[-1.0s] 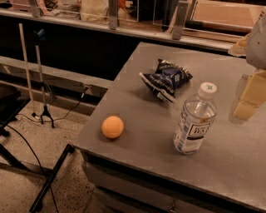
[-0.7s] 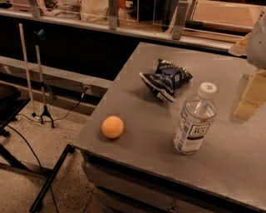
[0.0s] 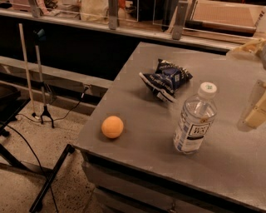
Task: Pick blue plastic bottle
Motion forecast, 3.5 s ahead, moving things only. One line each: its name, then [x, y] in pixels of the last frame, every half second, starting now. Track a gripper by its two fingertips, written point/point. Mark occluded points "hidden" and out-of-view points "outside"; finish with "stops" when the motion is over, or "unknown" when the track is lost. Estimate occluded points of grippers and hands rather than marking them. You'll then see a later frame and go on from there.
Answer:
clear plastic bottle with blue label: [195, 121] [195, 121] [195, 121] [195, 121] [195, 121] [195, 120] [192, 115] [190, 112]
robot gripper: [227, 55]/[244, 128] [213, 60]/[241, 139] [188, 64]/[225, 144] [180, 68]/[210, 142] [184, 73]/[207, 143] [179, 86]/[191, 128] [176, 91]/[184, 117] [175, 90]/[181, 113]

